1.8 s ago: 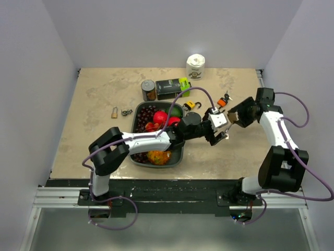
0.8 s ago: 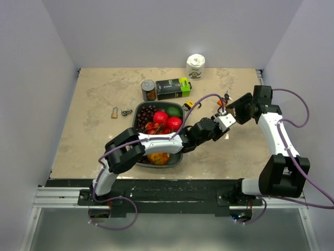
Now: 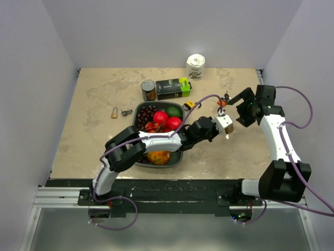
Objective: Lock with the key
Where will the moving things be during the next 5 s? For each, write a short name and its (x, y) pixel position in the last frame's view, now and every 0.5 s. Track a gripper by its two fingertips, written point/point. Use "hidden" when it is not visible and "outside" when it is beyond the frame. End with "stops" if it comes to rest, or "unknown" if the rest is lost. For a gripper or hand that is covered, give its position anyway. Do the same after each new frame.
large brass padlock: (228, 127) (222, 119) (212, 118) (211, 127) (211, 127) (209, 125) (208, 124) (207, 124) stops
small silver keys: (228, 135) (231, 123) (224, 117) hidden hidden hidden hidden hidden hidden hidden hidden
robot's left gripper: (219, 127)/(220, 128) (218, 116)/(218, 116) (204, 119)/(204, 120) (204, 124)/(204, 125) (205, 124)/(204, 125) (203, 122)/(202, 123) (202, 122)/(202, 123) (193, 121)/(192, 125) (194, 125)/(193, 126) (197, 126)/(197, 127) (198, 127)/(198, 128)
robot's right gripper: (228, 103)/(237, 119) (229, 94)/(243, 97) (221, 117)/(230, 102) (213, 141)/(215, 123) (208, 134)/(209, 125) (208, 134)/(209, 128) (207, 131)/(208, 128) (206, 132)/(207, 128) (206, 132)/(206, 129) (205, 133)/(205, 130) (204, 135)/(204, 132)

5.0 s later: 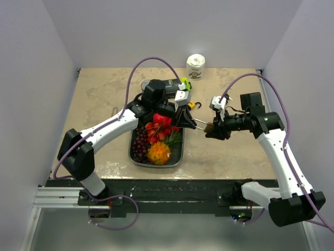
large brass padlock: (205, 126) (202, 131) (197, 124) (190, 107) (183, 94) (171, 94) (162, 95) (153, 92) (151, 92) (131, 89) (98, 88)
small silver keys: hidden hidden hidden (202, 128) (193, 117) hidden hidden hidden hidden (140, 101) (108, 97)
robot's left gripper: (198, 127)/(198, 128) (197, 134)/(197, 135) (192, 133)/(192, 134) (172, 96)/(178, 109) (168, 89)/(179, 87) (168, 91)/(178, 86) (167, 90)/(173, 87) (154, 84)/(160, 80) (154, 85)/(159, 82) (142, 87)/(147, 82) (82, 88)/(90, 83)
robot's right gripper: (204, 135)/(204, 132) (201, 141)/(202, 138) (198, 141)/(199, 138) (188, 113)/(190, 111) (178, 104)/(180, 102) (164, 101)/(167, 99) (160, 101)/(163, 99) (156, 101)/(165, 94) (157, 102)/(157, 102) (153, 103)/(153, 103) (155, 106)/(156, 106)

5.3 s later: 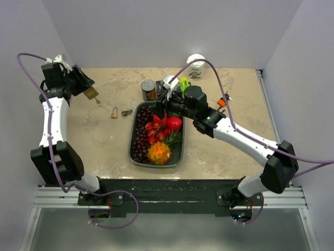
large brass padlock: (89, 91) (100, 88) (105, 91) (104, 90) (90, 80) (92, 100) (99, 108) (92, 110) (88, 107) stops
small silver keys: (98, 101) (109, 101) (115, 102) (115, 101) (116, 110) (120, 108) (125, 106) (126, 106) (126, 105) (126, 104) (128, 98)
robot's left gripper: (86, 86)/(93, 81) (98, 81)/(105, 77) (104, 85)/(110, 80) (104, 85)/(110, 80) (86, 74)/(93, 68) (91, 99)/(99, 98) (99, 106)/(107, 107) (87, 109)/(95, 110) (85, 103)/(93, 106) (82, 103)/(94, 106) (85, 83)/(98, 87)
robot's right gripper: (149, 108)/(155, 100) (119, 111)/(128, 98) (111, 112)/(117, 101) (115, 103)/(115, 102) (117, 113)/(118, 113) (123, 109)/(123, 109) (127, 108)/(128, 108) (129, 108)/(129, 107) (129, 108)/(129, 107) (129, 108)/(129, 107) (131, 101)/(131, 101)

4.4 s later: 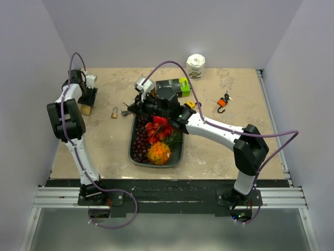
small silver keys: (126, 105) (127, 99) (128, 93) (126, 94) (127, 95) (110, 97) (102, 103) (100, 110) stops
robot's left gripper: (84, 104)/(93, 106) (84, 97)/(97, 100) (108, 90)/(116, 100) (126, 98)/(132, 107) (130, 100)/(130, 100) (111, 95)/(111, 95) (100, 111)/(100, 111) (97, 112)/(102, 113) (89, 94)/(99, 97) (80, 76)/(100, 78) (78, 77)/(98, 78)
robot's right gripper: (129, 108)/(129, 107) (130, 105)/(130, 105) (128, 94)/(128, 94) (125, 97)/(125, 96) (125, 96)/(126, 96) (132, 92)/(142, 86) (154, 94)/(166, 87) (164, 98)/(177, 91) (196, 92)/(211, 91) (216, 98)/(232, 101) (215, 98)/(231, 101)

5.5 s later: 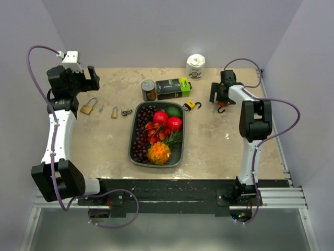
orange padlock: (222, 105) (223, 107) (226, 107) (226, 105) (224, 114) (223, 114) (221, 119) (216, 121) (205, 124) (203, 128) (203, 130)
black-headed keys: hidden hidden hidden hidden (232, 114) hidden hidden (229, 122) (219, 129) (217, 138) hidden
robot's left gripper: (78, 77)/(98, 78) (81, 76)/(100, 78) (126, 83)/(140, 92) (196, 113)/(204, 122) (213, 115)/(221, 123) (218, 119)/(224, 125) (218, 122)/(219, 122) (211, 126)/(212, 127) (195, 123)/(195, 123) (197, 129)/(197, 130) (197, 130)/(197, 130)
robot's right gripper: (214, 102)/(229, 103) (218, 102)/(228, 103) (223, 102)/(234, 104) (225, 97)/(234, 102) (223, 107)/(232, 114) (222, 108)/(231, 115) (220, 108)/(229, 116) (217, 96)/(234, 98) (212, 123)/(221, 106) (208, 140)/(209, 124) (205, 138)/(205, 128)

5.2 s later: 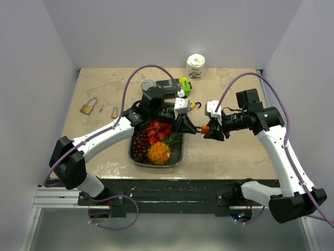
orange padlock: (203, 130) (201, 132) (200, 135) (193, 135) (182, 132) (176, 131) (174, 129) (168, 124) (167, 119) stops
black-headed keys: hidden hidden hidden hidden hidden (190, 135) (194, 132) (214, 127) (236, 120) (247, 115) (250, 115)
robot's left gripper: (196, 131)/(196, 131) (197, 134)/(197, 134) (198, 136)/(198, 137) (198, 141)/(197, 142) (178, 129)/(178, 129) (171, 132)/(171, 132) (172, 132)/(171, 132) (162, 125)/(162, 125) (162, 121)/(162, 121) (163, 118)/(163, 118) (167, 122)/(167, 123)
robot's right gripper: (204, 137)/(204, 130) (201, 138)/(201, 133) (199, 140)/(200, 135) (198, 145)/(199, 141) (189, 141)/(191, 125) (189, 137)/(190, 128) (189, 132)/(189, 131) (216, 123)/(216, 123) (239, 117)/(239, 117) (245, 110)/(246, 110) (242, 111)/(253, 105)

